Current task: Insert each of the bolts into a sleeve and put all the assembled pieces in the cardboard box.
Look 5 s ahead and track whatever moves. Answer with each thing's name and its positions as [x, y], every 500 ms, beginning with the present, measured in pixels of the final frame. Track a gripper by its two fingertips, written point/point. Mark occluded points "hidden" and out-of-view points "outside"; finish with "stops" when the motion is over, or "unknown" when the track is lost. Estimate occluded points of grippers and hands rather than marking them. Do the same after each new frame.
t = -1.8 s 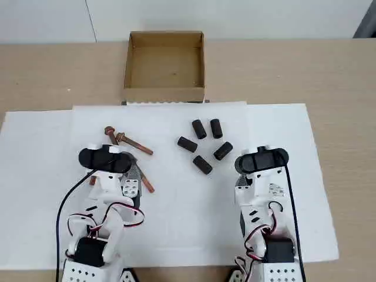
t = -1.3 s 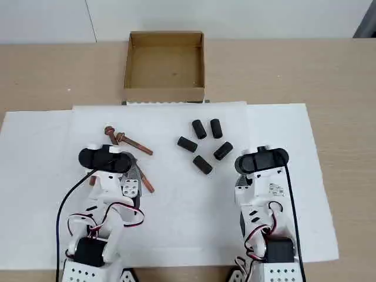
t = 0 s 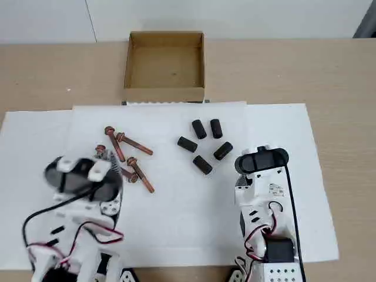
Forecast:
black sleeve: [216, 129] [216, 129] [216, 129] [216, 129] [216, 129] [216, 129] [216, 129] [216, 129] [216, 129] [219, 124] [224, 114]
left gripper: [105, 150]/[110, 151] [71, 127]/[77, 127] [67, 128]/[73, 128] [74, 125]/[80, 125] [78, 130]/[85, 130] [87, 144]/[95, 144] [92, 146]/[104, 146] [95, 141]/[107, 142] [97, 137]/[111, 138] [97, 131]/[112, 132] [95, 123]/[110, 124]
right gripper: [243, 166]/[248, 164] [243, 166]/[248, 164] [245, 166]/[251, 165] [255, 164]/[261, 163] [252, 145]/[262, 144] [229, 128]/[244, 127] [214, 125]/[231, 123] [213, 127]/[227, 125] [212, 128]/[224, 127] [213, 125]/[224, 123] [219, 114]/[230, 113]

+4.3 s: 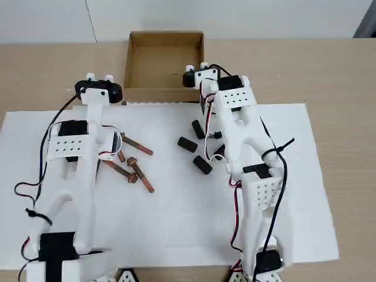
copper-colored bolt: [115, 143] [115, 143] [115, 143] [115, 143] [115, 144] [114, 144] [113, 145] [110, 145] [109, 126] [136, 113] [133, 109]
black sleeve: [216, 129] [222, 118] [239, 118] [261, 130] [265, 135] [267, 135] [268, 135] [268, 135] hidden hidden [282, 149]
left gripper: [98, 135]/[113, 135] [96, 126]/[111, 127] [99, 120]/[115, 121] [105, 123]/[121, 123] [105, 130]/[119, 129] [105, 132]/[118, 131] [105, 135]/[117, 133] [104, 134]/[113, 133] [105, 114]/[113, 113] [132, 99]/[140, 100] [128, 100]/[136, 102]
right gripper: [211, 129]/[222, 127] [216, 119]/[228, 117] [233, 118]/[245, 117] [256, 130]/[267, 130] [260, 135]/[271, 134] [261, 135]/[273, 134] [262, 135]/[274, 135] [262, 135]/[274, 135] [270, 124]/[283, 124] [279, 121]/[293, 121] [276, 155]/[290, 153]

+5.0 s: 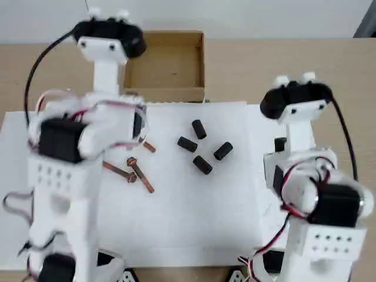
copper-colored bolt: [133, 109] [128, 130] [123, 152] [124, 154] [126, 151] [135, 155] [145, 160] [149, 167] [162, 176] [166, 179] [165, 181]
black sleeve: [282, 149] [247, 152] [213, 156] [178, 167] [168, 175] [166, 179] [165, 182] [165, 182] hidden hidden [166, 181]
left gripper: [128, 100]/[136, 102] [121, 124]/[130, 123] [114, 147]/[125, 145] [112, 149]/[123, 144] [113, 146]/[124, 140] [122, 148]/[132, 142] [131, 151]/[142, 146] [137, 158]/[148, 154] [151, 169]/[162, 166] [155, 172]/[166, 169] [151, 171]/[175, 178]
right gripper: [276, 155]/[290, 153] [241, 157]/[254, 153] [207, 159]/[219, 154] [173, 172]/[184, 165] [163, 181]/[174, 173] [162, 185]/[172, 175] stops

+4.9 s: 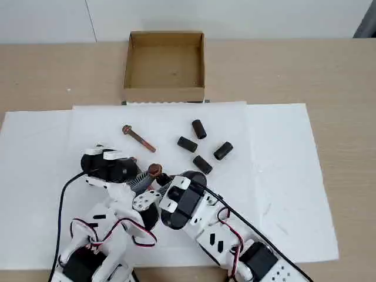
copper-colored bolt: [164, 180] [169, 186] [191, 172] [210, 155] [210, 123] [197, 75] hidden hidden hidden hidden hidden
black sleeve: [166, 181] [167, 183] [189, 169] [207, 153] [208, 120] [196, 78] hidden hidden hidden hidden hidden
left gripper: [151, 172]/[174, 179] [152, 167]/[181, 172] [124, 158]/[141, 160] [103, 153]/[110, 153] [110, 162]/[115, 162] stops
right gripper: [162, 186]/[172, 177] [162, 187]/[172, 178] [183, 174]/[194, 166] [201, 157]/[213, 151] [202, 125]/[214, 119] [187, 78]/[199, 73] [172, 63]/[182, 57] [171, 66]/[182, 58] [166, 69]/[184, 58] [172, 75]/[194, 66] [182, 90]/[202, 82]

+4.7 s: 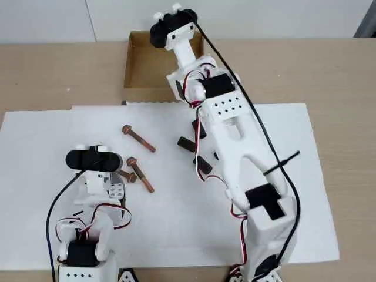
black sleeve: [199, 129] [199, 129] [199, 129] [199, 129] [200, 129] [203, 128] [219, 126] [226, 129] [232, 134] [237, 139] [243, 140]
left gripper: [111, 164]/[116, 164] [111, 164]/[116, 164] [111, 164]/[116, 164] [111, 164]/[116, 164] [111, 164]/[116, 164] [110, 164]/[115, 164] [105, 166]/[111, 166] [103, 161]/[110, 162] [100, 155]/[109, 156] [97, 149]/[108, 150] [96, 148]/[109, 150]
right gripper: [178, 78]/[199, 70] [184, 97]/[204, 90] [190, 117]/[210, 111] [192, 124]/[209, 119] [194, 127]/[207, 123] [198, 130]/[208, 126] [214, 127]/[225, 124] [221, 130]/[232, 128] [226, 135]/[237, 133] [232, 140]/[243, 138] [237, 141]/[249, 139]

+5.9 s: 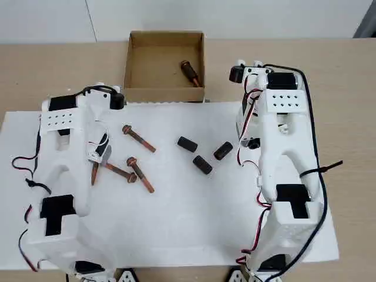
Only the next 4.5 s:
copper-colored bolt: [96, 164] [94, 164] [92, 163] [93, 160] [97, 151] [106, 150] [115, 152] [121, 154] [124, 159] [127, 162]
black sleeve: [253, 140] [253, 140] [253, 140] [253, 137] [254, 130] hidden hidden [254, 154] [229, 160] [205, 167]
left gripper: [93, 149]/[110, 151] [91, 149]/[105, 151] [90, 150]/[100, 151] [92, 146]/[100, 148] [97, 137]/[105, 139] [106, 136]/[115, 139] [114, 143]/[123, 145] [117, 149]/[127, 149] [116, 153]/[126, 149] [116, 155]/[126, 149]
right gripper: [247, 140]/[259, 139] [247, 140]/[259, 139] [247, 140]/[259, 139] [247, 137]/[259, 137] [248, 131]/[260, 130] [249, 124]/[262, 123] [254, 143]/[268, 141] [248, 159]/[262, 156] [223, 164]/[236, 159] [200, 172]/[211, 165]

